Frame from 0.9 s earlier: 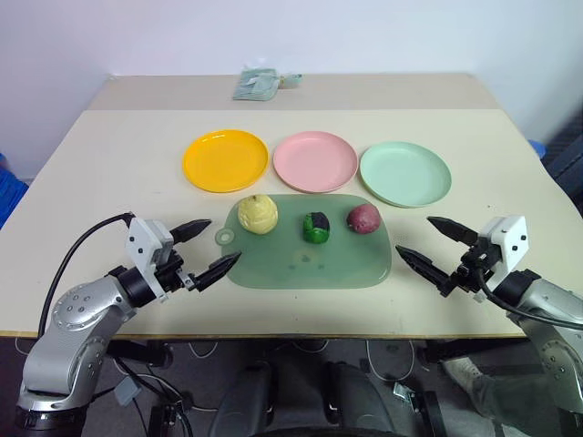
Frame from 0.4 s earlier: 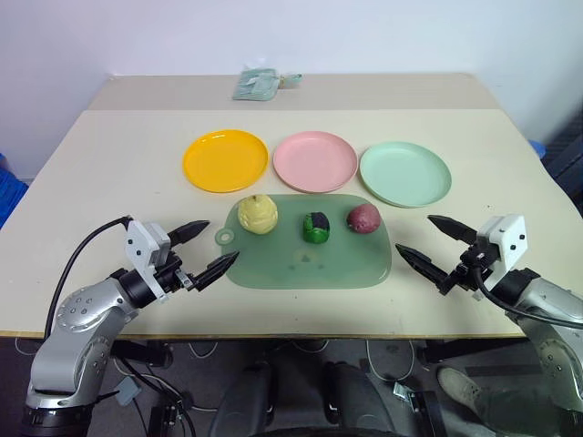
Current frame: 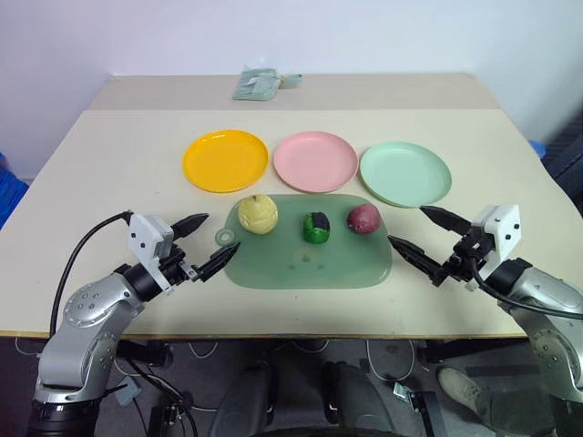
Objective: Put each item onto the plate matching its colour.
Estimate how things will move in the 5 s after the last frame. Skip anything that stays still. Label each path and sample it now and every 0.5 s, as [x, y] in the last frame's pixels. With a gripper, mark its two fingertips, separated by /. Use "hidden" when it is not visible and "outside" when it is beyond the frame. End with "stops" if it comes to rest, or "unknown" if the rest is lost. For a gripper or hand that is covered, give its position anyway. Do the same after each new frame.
pale yellow pear: [258, 214] [258, 214] [258, 214] [256, 205] [255, 201] [255, 201] [255, 200] [257, 198] [209, 138] [240, 165] [241, 164]
left gripper: [210, 214]/[240, 241] [219, 188]/[253, 206] [240, 188]/[274, 204] [233, 166]/[259, 175] [236, 148]/[259, 155] [247, 160]/[273, 171] [247, 173]/[273, 184] [248, 179]/[273, 189] [200, 122]/[221, 124] [209, 129]/[245, 132] [222, 199]/[244, 230]
right gripper: [419, 208]/[387, 236] [375, 214]/[354, 259] [368, 218]/[349, 262] [371, 209]/[350, 254] [374, 207]/[352, 250] [376, 206]/[352, 248] [375, 200]/[349, 242] [373, 198]/[348, 239] [373, 199]/[348, 239] [371, 198]/[343, 235] [331, 206]/[307, 242]

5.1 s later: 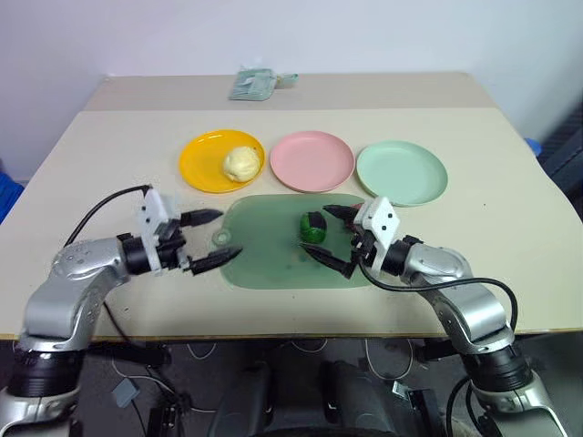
pale yellow pear: [241, 164] [235, 166] [235, 166] [235, 166] [232, 166] stops
green fruit with black patch: [316, 228] [316, 228] [316, 225] [311, 158] [375, 141] [416, 176] hidden hidden [421, 173] stops
dark red round fruit: [363, 218] hidden hidden [363, 218] [361, 218] [357, 217] [353, 209] [349, 199] [338, 170] [328, 171] [320, 174]
left gripper: [224, 213]/[243, 249] [229, 247]/[240, 295] [227, 239]/[240, 287] [230, 236]/[244, 280] [231, 234]/[248, 278] [230, 231]/[249, 274] [235, 232]/[254, 275] [237, 232]/[256, 275] [236, 228]/[256, 270] [217, 214]/[246, 247] [199, 205]/[235, 230]
right gripper: [322, 208]/[300, 244] [317, 208]/[296, 240] [310, 212]/[305, 234] [314, 147]/[305, 167] [370, 113]/[349, 134] [398, 127]/[368, 148] [380, 159]/[354, 179] [366, 178]/[341, 193] [352, 163]/[326, 178] [352, 145]/[324, 164] [367, 142]/[338, 166]

